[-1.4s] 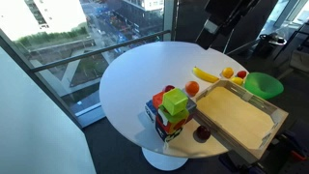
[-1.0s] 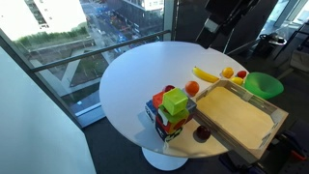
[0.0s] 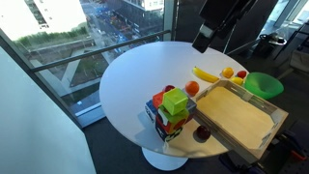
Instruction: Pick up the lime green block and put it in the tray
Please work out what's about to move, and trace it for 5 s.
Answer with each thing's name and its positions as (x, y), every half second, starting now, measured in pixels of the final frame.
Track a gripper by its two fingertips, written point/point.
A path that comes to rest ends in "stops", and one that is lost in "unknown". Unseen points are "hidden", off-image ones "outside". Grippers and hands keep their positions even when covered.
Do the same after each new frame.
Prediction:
lime green block: (175, 101) (175, 101) (175, 101) (175, 101) (175, 102) (175, 101) (175, 101) (175, 101) (176, 103) (177, 102) (198, 99)
gripper: (219, 39)/(200, 50) (208, 49)/(186, 62) (209, 57)/(185, 72) (212, 65)/(189, 82) (201, 72)/(179, 88) (189, 78)/(168, 94) (182, 84)/(162, 99) (183, 88)/(165, 104) (184, 96)/(172, 106) (183, 95)/(173, 103) (199, 89)/(188, 97)

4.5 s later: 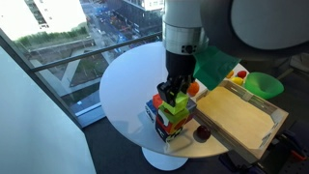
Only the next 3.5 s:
lime green block: (176, 102) (196, 99) (217, 96) (237, 93) (246, 95) (239, 101) (230, 109) (222, 116)
gripper: (183, 95)/(173, 104) (197, 89)/(186, 97) (224, 86)/(213, 93) (246, 89)/(234, 95) (256, 89)/(244, 96) (264, 83)/(242, 95) (275, 80)/(253, 93) (281, 66)/(259, 80)

